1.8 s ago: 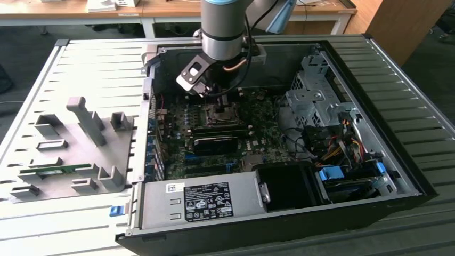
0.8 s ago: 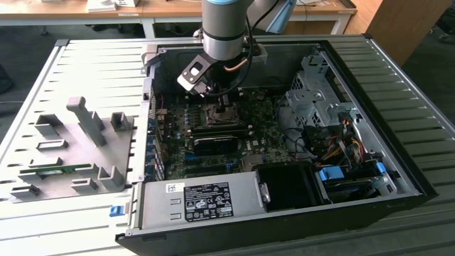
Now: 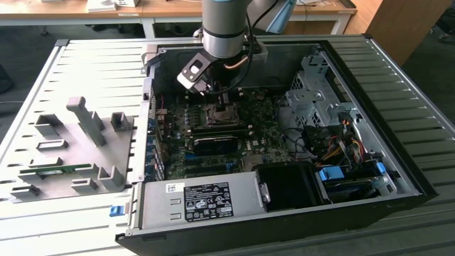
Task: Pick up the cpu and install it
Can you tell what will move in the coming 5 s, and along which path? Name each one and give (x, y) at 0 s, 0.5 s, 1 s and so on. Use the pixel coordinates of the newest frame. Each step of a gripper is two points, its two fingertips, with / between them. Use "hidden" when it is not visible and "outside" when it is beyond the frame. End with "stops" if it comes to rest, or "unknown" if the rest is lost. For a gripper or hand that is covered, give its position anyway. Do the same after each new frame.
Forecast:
gripper: (223, 114)/(222, 114) (223, 113)/(223, 113) (223, 112)/(223, 111) (223, 110)/(223, 110) (223, 109)/(223, 108) (223, 108)/(223, 107) (223, 106)/(223, 105) (223, 104)/(223, 103) (223, 102)/(223, 101) stops

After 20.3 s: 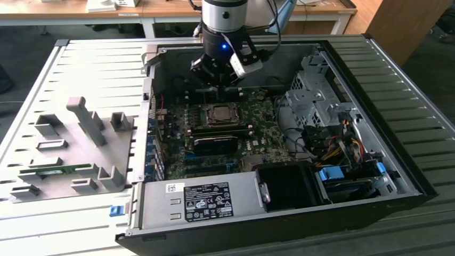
gripper: (223, 101)/(222, 101) (222, 101)/(221, 101) (219, 101)/(219, 101) (216, 102)/(215, 102) (213, 102)/(212, 102) (210, 103)/(209, 103) (207, 103)/(206, 103) (204, 103)/(203, 103) (203, 102)/(202, 102) (202, 99)/(201, 99) (201, 98)/(200, 98)

